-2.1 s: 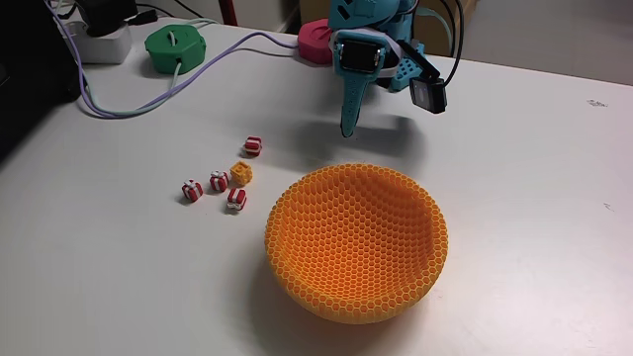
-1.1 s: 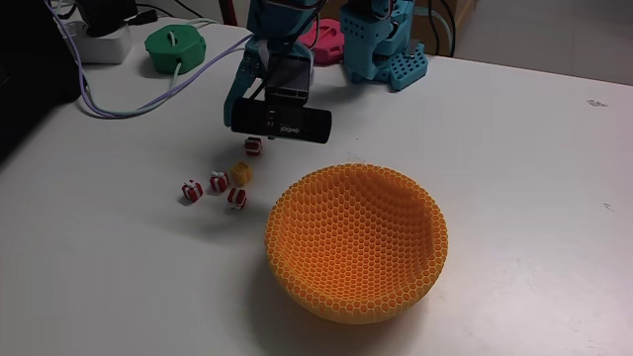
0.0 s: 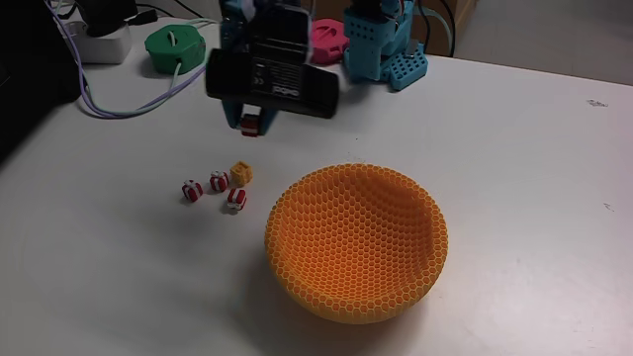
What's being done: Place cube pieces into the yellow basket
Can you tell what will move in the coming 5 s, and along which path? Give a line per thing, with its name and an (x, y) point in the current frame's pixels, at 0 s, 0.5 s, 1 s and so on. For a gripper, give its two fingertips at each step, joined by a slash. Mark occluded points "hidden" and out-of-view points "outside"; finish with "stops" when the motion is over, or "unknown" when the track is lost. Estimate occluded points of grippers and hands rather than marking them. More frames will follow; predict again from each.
red gift cube with white ribbon: (250, 125) (346, 215) (355, 256) (354, 256) (354, 256) (354, 256) (354, 256) (347, 255) stops
red gift cube with white ribbon: (192, 190) (192, 190) (192, 190) (192, 190) (192, 194) (183, 186) (360, 206) (366, 262) stops
teal robot gripper: (234, 127)/(263, 133) (307, 203)/(364, 210) (188, 146)/(235, 174) (163, 169)/(196, 192) (180, 190)/(199, 200) (177, 181)/(197, 192) (349, 204)/(373, 206) (194, 135)/(265, 178) (201, 143)/(238, 156) (215, 158)/(249, 170) (221, 168)/(242, 177)

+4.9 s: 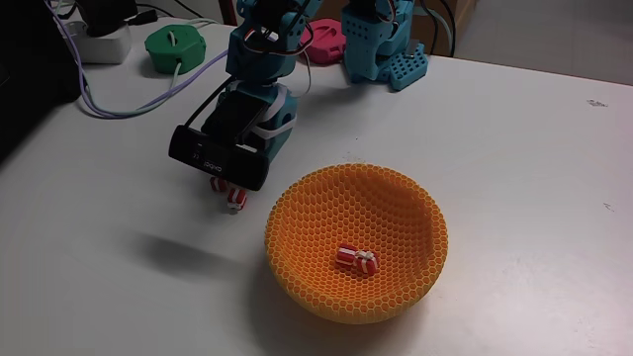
yellow gift cube: hidden (202, 155) (337, 194) (355, 243) (355, 243) (355, 243) (355, 244) (356, 245) stops
red gift cube with white ribbon: (220, 181) (211, 182) (211, 182) (211, 182) (211, 182) (211, 182) (240, 192) (289, 209) (338, 226) (338, 247) (338, 247)
teal robot gripper: (228, 171)/(249, 180) (195, 153)/(216, 166) (323, 197)/(352, 204) (256, 161)/(354, 195) (195, 132)/(257, 174) (185, 144)/(226, 182) (217, 163)/(262, 192) (254, 168)/(313, 192) (291, 173)/(364, 192) (184, 126)/(255, 162) (206, 157)/(256, 188)

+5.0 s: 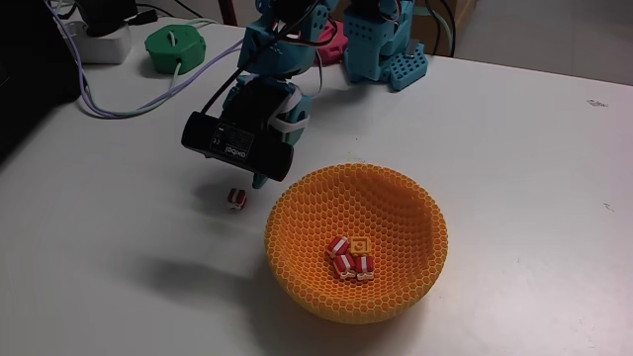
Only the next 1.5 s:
red gift cube with white ribbon: (236, 199) (236, 199) (224, 185) (348, 202)
teal robot gripper: (206, 157)/(256, 188) (216, 185)/(253, 207) (213, 184)/(233, 195) (332, 203)/(359, 206)

